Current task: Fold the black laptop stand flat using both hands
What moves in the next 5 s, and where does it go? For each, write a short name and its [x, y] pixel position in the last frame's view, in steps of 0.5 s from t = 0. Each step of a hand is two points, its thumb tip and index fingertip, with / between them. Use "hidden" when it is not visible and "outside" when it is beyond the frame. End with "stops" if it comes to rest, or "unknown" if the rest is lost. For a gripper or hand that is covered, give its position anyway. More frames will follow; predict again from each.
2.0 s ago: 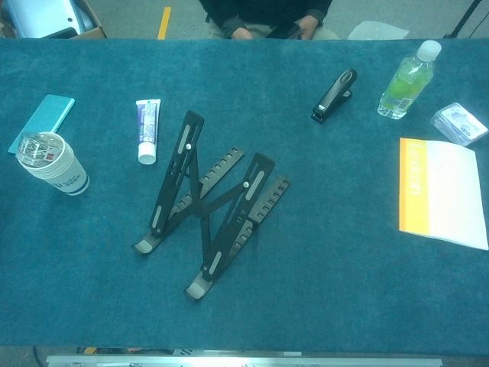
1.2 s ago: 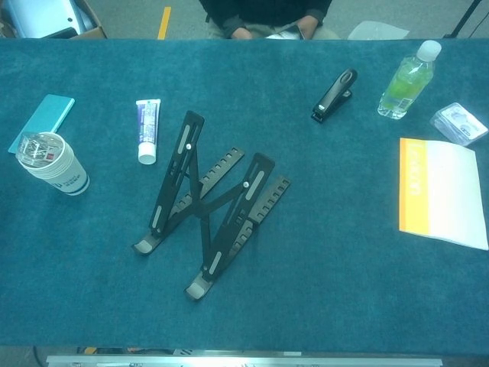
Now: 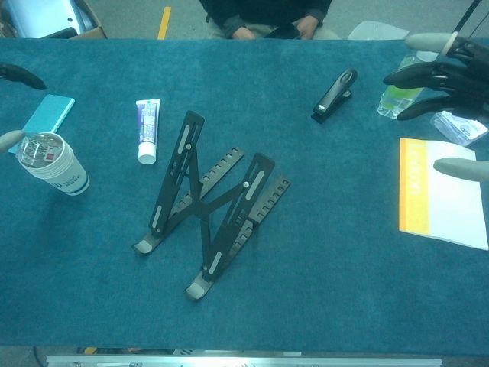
black laptop stand: [211, 208] [211, 208] [211, 208] [211, 208] [211, 208] [212, 208] [213, 209] [210, 211] [202, 214] [196, 217] [193, 219]
left robot hand: [22, 134]/[44, 87] [37, 132]/[60, 87] [92, 139]/[119, 103] [132, 133]/[157, 112] [154, 127]/[178, 119] [162, 132]/[186, 129] [166, 130]/[190, 130] [155, 123]/[183, 129] [121, 120]/[161, 133] [94, 109]/[146, 129] [72, 97]/[134, 125]
right robot hand: [435, 164]/[406, 41] [397, 178]/[367, 67] [401, 196]/[365, 77] [410, 198]/[374, 77] [415, 197]/[380, 78] [420, 194]/[386, 78] [423, 191]/[390, 78] [424, 189]/[393, 77] [424, 188]/[394, 74] [418, 188]/[389, 73] [411, 189]/[383, 73]

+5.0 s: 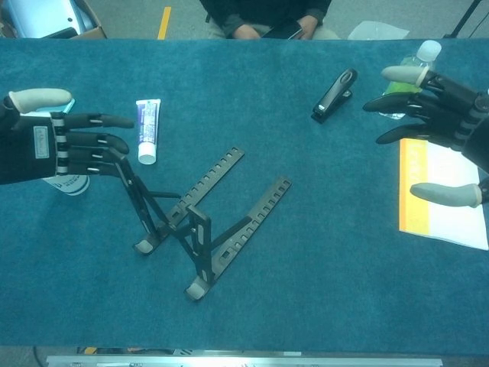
left robot hand: [70, 96]/[133, 125] [42, 97]/[111, 127] [75, 94]/[137, 126] [94, 89]/[152, 126] [111, 97]/[166, 139] [121, 111]/[173, 152] [110, 122]/[161, 161] [104, 121]/[156, 161] [105, 119]/[157, 160] [105, 115]/[157, 156] [101, 110]/[154, 151]
right robot hand: [411, 189]/[383, 73] [404, 192]/[376, 76] [413, 190]/[385, 74] [418, 186]/[391, 73] [419, 185]/[393, 73] [420, 184]/[395, 73] [408, 197]/[379, 85] [363, 237]/[323, 129] [313, 282]/[260, 176] [297, 287]/[231, 205] [280, 275]/[208, 218]

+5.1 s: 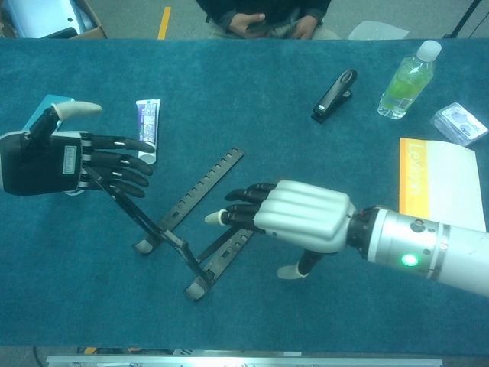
left robot hand: [101, 109]/[154, 150] [96, 105]/[151, 144] [96, 105]/[151, 145] [98, 106]/[151, 145] [92, 102]/[147, 142] [93, 100]/[149, 141] [88, 96]/[144, 134] [78, 117]/[129, 124] [64, 168]/[115, 117] [65, 191]/[117, 135] [96, 205]/[147, 144]
right robot hand: [278, 273]/[206, 219] [270, 286]/[190, 242] [283, 294]/[205, 255] [293, 281]/[216, 242] [284, 292]/[209, 261] [279, 301]/[203, 268] [289, 275]/[212, 229] [325, 198]/[262, 120] [362, 126]/[317, 21] [378, 120]/[341, 8] [392, 117]/[359, 5]

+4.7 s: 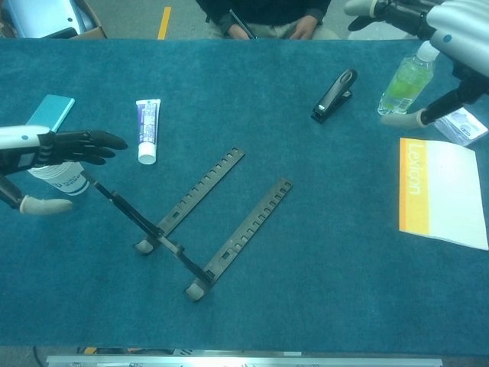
black laptop stand: [187, 224] [187, 224] [190, 221] [199, 220] [204, 216] [203, 213] [203, 211] [212, 212] [216, 209] stops
left robot hand: [72, 205]/[126, 145] [111, 205]/[162, 143] [151, 191]/[197, 133] [185, 191]/[229, 134] [199, 189]/[238, 138] [201, 173]/[235, 122] [202, 165]/[232, 116] [222, 166]/[251, 120] [220, 153]/[248, 105] [184, 134]/[212, 82] [162, 158]/[190, 111]
right robot hand: [381, 119]/[345, 8] [400, 115]/[368, 3] [408, 110]/[380, 0] [409, 110]/[381, 0] [410, 112]/[383, 0] [410, 112]/[384, 0] [411, 113]/[386, 0] [419, 109]/[394, 0] [422, 107]/[398, 0] [414, 117]/[390, 0] [408, 121]/[383, 1]

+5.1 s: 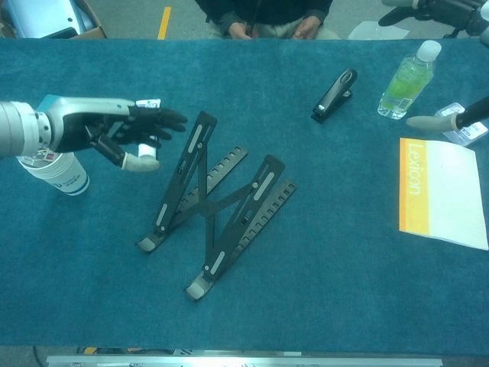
black laptop stand: [216, 208] [216, 208] [218, 210] [212, 226] stops
left robot hand: [158, 164]/[186, 120] [163, 187]/[189, 148] [159, 200]/[186, 164] [151, 198]/[181, 164] [137, 191]/[175, 144] [113, 183]/[149, 129] [105, 190]/[142, 138] [135, 204]/[177, 154] [147, 200]/[191, 157] [157, 209]/[202, 171] [164, 213]/[207, 173]
right robot hand: [407, 122]/[382, 1] [406, 125]/[380, 5] [405, 125]/[380, 5] [406, 123]/[380, 4] [403, 132]/[374, 17] [382, 163]/[334, 65] [345, 183]/[283, 104] [313, 188]/[250, 119] [290, 208]/[225, 151] [278, 222]/[211, 177] [269, 225]/[204, 183]

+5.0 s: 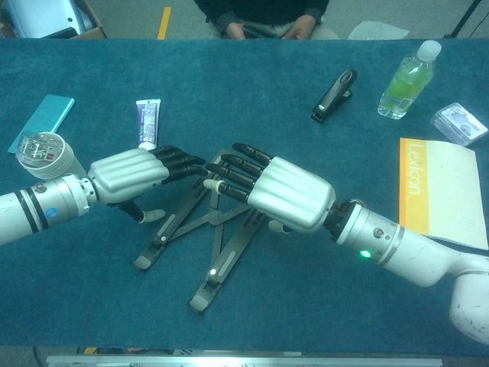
left robot hand: [164, 213]/[207, 173] [166, 215]/[209, 174] [168, 220]/[211, 178] [171, 226]/[215, 183] [172, 225]/[214, 178] [139, 186]/[174, 133] [82, 137]/[102, 71] outside outside outside outside
right robot hand: [269, 225]/[204, 183] [269, 222]/[204, 180] [265, 217]/[200, 176] [261, 211]/[195, 170] [258, 206]/[192, 161] [263, 206]/[195, 154] [279, 217]/[204, 164] [269, 226]/[188, 190] [257, 231]/[175, 207] [251, 234]/[172, 215] [251, 237]/[173, 218]

